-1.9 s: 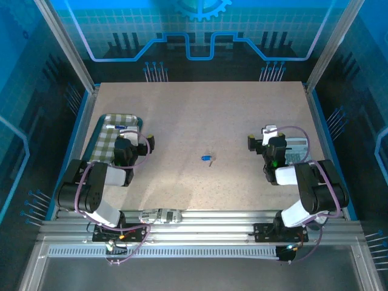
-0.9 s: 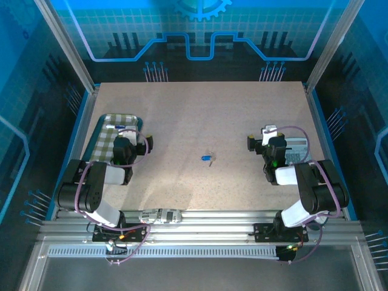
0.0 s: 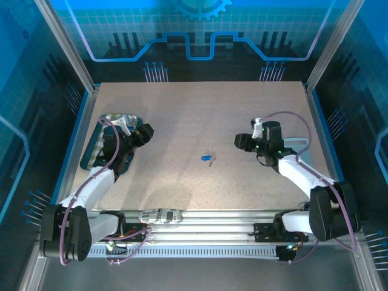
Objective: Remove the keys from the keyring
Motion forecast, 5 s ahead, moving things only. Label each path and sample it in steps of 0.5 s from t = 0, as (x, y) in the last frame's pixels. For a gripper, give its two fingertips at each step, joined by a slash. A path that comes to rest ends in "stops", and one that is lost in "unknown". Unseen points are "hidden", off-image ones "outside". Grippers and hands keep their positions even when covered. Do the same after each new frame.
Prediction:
keyring with keys and blue tag: (209, 158) (209, 158) (209, 158) (207, 154) (200, 130) (190, 113) (191, 109) (192, 104) (192, 107) stops
robot's left gripper: (140, 132)/(151, 126) (154, 147)/(164, 142) (156, 149)/(165, 144) (156, 151)/(165, 145) (158, 123)/(168, 120) (171, 104)/(176, 110) (182, 102)/(184, 111) (187, 99)/(188, 109) (191, 98)/(190, 106) (193, 101)/(192, 102) (193, 101)/(192, 105)
robot's right gripper: (236, 138)/(243, 139) (213, 152)/(219, 152) (210, 154)/(214, 154) (212, 155)/(212, 155) (202, 122)/(203, 122) (195, 110)/(195, 110) (195, 99)/(195, 98) (196, 99)/(196, 98) (195, 101)/(195, 101) stops

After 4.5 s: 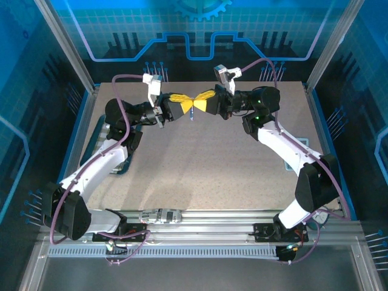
keyring with keys and blue tag: (192, 110) (192, 110) (193, 111) (193, 111) (192, 112) (192, 113) (193, 114) (191, 118) (193, 120) (194, 123) (192, 118)
robot's left gripper: (193, 101)/(192, 102) (193, 101)/(192, 105) (192, 102)/(191, 107) (192, 101)/(191, 109) (192, 103)/(191, 107) (193, 103)/(192, 107) (193, 106)/(193, 106) (190, 113)/(190, 113) (193, 116)/(193, 116) (193, 118)/(193, 118) (190, 113)/(190, 114)
robot's right gripper: (195, 103)/(195, 103) (195, 103)/(195, 103) (195, 102)/(195, 102) (195, 101)/(195, 101) (196, 101)/(195, 101) (194, 102)/(194, 102) (195, 105)/(195, 104) (210, 114)/(209, 105) (199, 118)/(194, 112) (197, 120)/(191, 115) (201, 115)/(195, 110)

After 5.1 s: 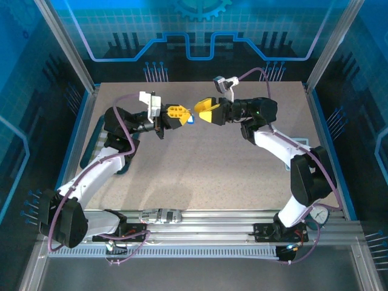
robot's right gripper: (200, 115)/(195, 110) (195, 119)/(190, 114) (195, 117)/(192, 115) (194, 118)/(189, 115) (193, 118)/(187, 114) (191, 117)/(189, 115) (193, 116)/(192, 115) (194, 115)/(194, 115) (197, 117)/(197, 116) stops

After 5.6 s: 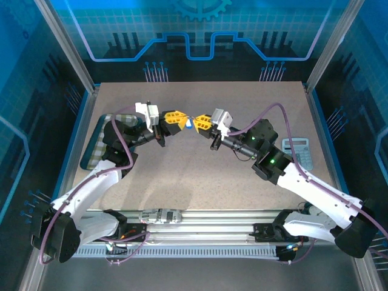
keyring with keys and blue tag: (190, 121) (190, 121) (188, 120) (189, 122) (186, 124) (186, 124) (188, 127) (190, 129) (191, 129) (191, 126) (192, 124)
robot's left gripper: (187, 117)/(187, 117) (187, 119)/(187, 119) (190, 122)/(191, 128) (188, 120)/(192, 131) (189, 117)/(194, 128) (192, 122)/(192, 122) (189, 123)/(189, 124) (188, 125)/(189, 126) (189, 126)/(189, 126) (189, 127)/(190, 127) (186, 121)/(190, 128)
robot's right gripper: (195, 120)/(196, 120) (195, 120)/(195, 120) (192, 117)/(192, 116) (191, 119)/(191, 119) (189, 121)/(189, 120) (189, 122)/(189, 121) (193, 126)/(193, 125) (194, 131)/(194, 130) (195, 132)/(196, 131) (196, 130)/(196, 129) (197, 122)/(198, 121)

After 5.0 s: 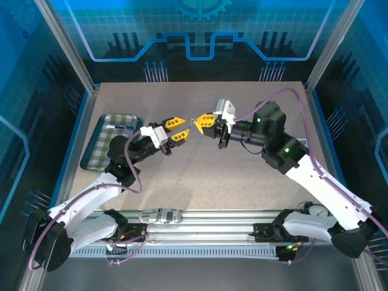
robot's left gripper: (186, 121)/(190, 128) (182, 121)/(189, 132) (188, 124)/(191, 130) (192, 124)/(192, 124) (192, 124)/(194, 128) (191, 121)/(195, 128) (188, 116)/(194, 126) (192, 117)/(198, 127) (193, 117)/(199, 127) (192, 117)/(197, 125) (195, 120)/(195, 121)

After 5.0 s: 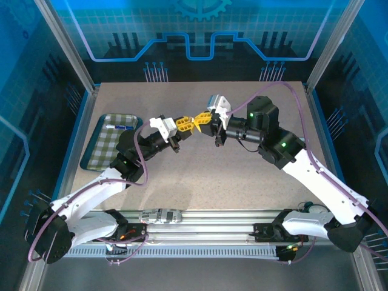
keyring with keys and blue tag: (191, 124) (193, 128) (195, 133) (194, 135) (194, 136) (192, 133) (188, 124) (192, 125) (193, 127) (194, 129) (195, 131)
robot's left gripper: (195, 120)/(195, 121) (195, 127)/(195, 127) (196, 130)/(197, 131) (196, 132)/(196, 132) (195, 134)/(195, 134) (194, 134)/(195, 134) (187, 123)/(187, 124) (192, 125)/(192, 125) (195, 130)/(195, 130) stops
robot's right gripper: (196, 121)/(196, 120) (200, 129)/(200, 128) (201, 135)/(201, 134) (200, 138)/(200, 137) (198, 141)/(198, 140) (194, 147)/(194, 146) (194, 146)/(196, 139) (205, 124)/(215, 108) (201, 125)/(202, 116) (194, 131)/(194, 122) (194, 128)/(194, 126)

